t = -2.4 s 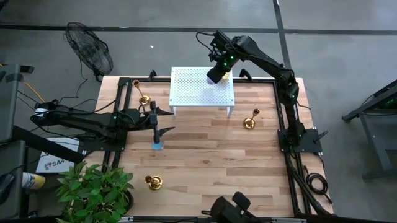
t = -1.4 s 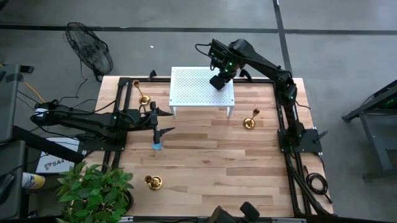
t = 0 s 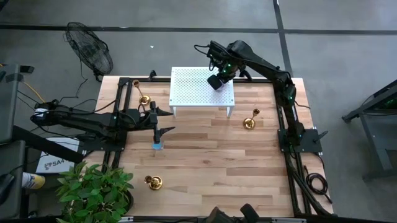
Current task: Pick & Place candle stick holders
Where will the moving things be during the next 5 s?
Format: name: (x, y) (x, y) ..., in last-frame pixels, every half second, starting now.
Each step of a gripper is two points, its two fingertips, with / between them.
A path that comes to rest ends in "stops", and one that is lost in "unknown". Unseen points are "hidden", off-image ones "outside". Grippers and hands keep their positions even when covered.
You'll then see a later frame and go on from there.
robot's left gripper: (173, 114)/(175, 126) (173, 114)/(175, 126) (173, 114)/(175, 126) (173, 114)/(175, 126) (173, 114)/(175, 126) (172, 114)/(174, 126) (170, 112)/(174, 124) (168, 115)/(171, 126) (158, 115)/(164, 124) (154, 125)/(159, 134) (152, 128)/(157, 138)
robot's right gripper: (224, 82)/(224, 82) (223, 81)/(223, 81) (223, 82)/(223, 82) (223, 82)/(223, 81) (222, 82)/(226, 79) (231, 74)/(234, 71) (236, 79)/(238, 76) (230, 115)/(231, 113) (229, 133)/(229, 131) (231, 143)/(231, 140) (232, 143)/(232, 140)

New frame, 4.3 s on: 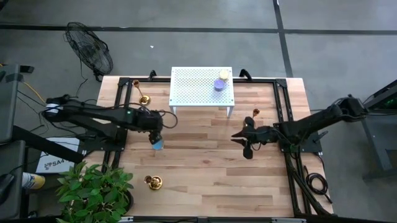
robot's left gripper: (154, 120)/(159, 130) (153, 129)/(158, 138) (151, 128)/(154, 138) (146, 134)/(147, 144) (151, 131)/(152, 142) (159, 138)/(155, 149) (160, 141)/(155, 152) (159, 141)/(155, 152) (158, 144)/(156, 152) stops

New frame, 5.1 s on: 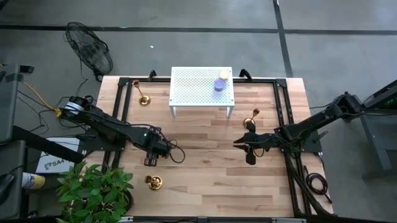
blue candle in glass: hidden hidden hidden hidden (197, 100) (199, 79) (203, 70) hidden (207, 71) hidden hidden
robot's left gripper: (159, 144)/(158, 151) (159, 146)/(159, 149) (164, 149)/(164, 149) (179, 147)/(179, 147) (194, 114)/(194, 114) (195, 74)/(195, 74) (202, 71)/(202, 71) (206, 70)/(206, 70) (204, 69)/(204, 69) (210, 74)/(210, 74) (209, 74)/(209, 74)

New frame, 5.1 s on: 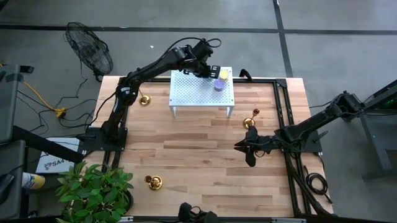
robot's left gripper: (208, 74)/(208, 74) (209, 74)/(209, 74) (210, 73)/(210, 73) (210, 74)/(210, 74) (212, 75)/(212, 75) (212, 75)/(213, 76) (212, 74)/(214, 75) (188, 66)/(191, 68) (168, 64)/(171, 66) (154, 72)/(161, 76) (143, 72)/(150, 75)
robot's right gripper: (234, 148)/(234, 146) (234, 149)/(234, 146) (234, 149)/(234, 147) (234, 150)/(235, 147) (235, 150)/(235, 147) (235, 150)/(235, 148) (235, 150)/(235, 148) (238, 152)/(239, 149) (240, 155)/(240, 153) stops

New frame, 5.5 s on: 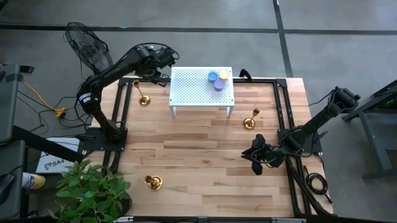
robot's left gripper: (145, 74)/(151, 77) (149, 77)/(155, 80) (152, 72)/(158, 76) (161, 73)/(168, 77) (161, 83)/(167, 85) (150, 90)/(157, 90) (144, 96)/(150, 96) (137, 95)/(146, 95) (129, 92)/(142, 89) (129, 89)/(142, 85) (129, 87)/(141, 83)

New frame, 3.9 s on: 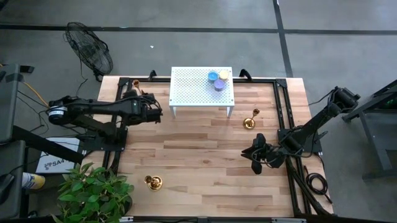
robot's left gripper: (130, 93)/(142, 90) (129, 90)/(142, 86) (129, 87)/(141, 83) (131, 87)/(140, 84) (133, 87)/(138, 85) (135, 88)/(137, 87) (135, 90)/(140, 89) (131, 88)/(143, 85) (130, 85)/(142, 82) (133, 85)/(141, 83) (135, 85)/(138, 84)

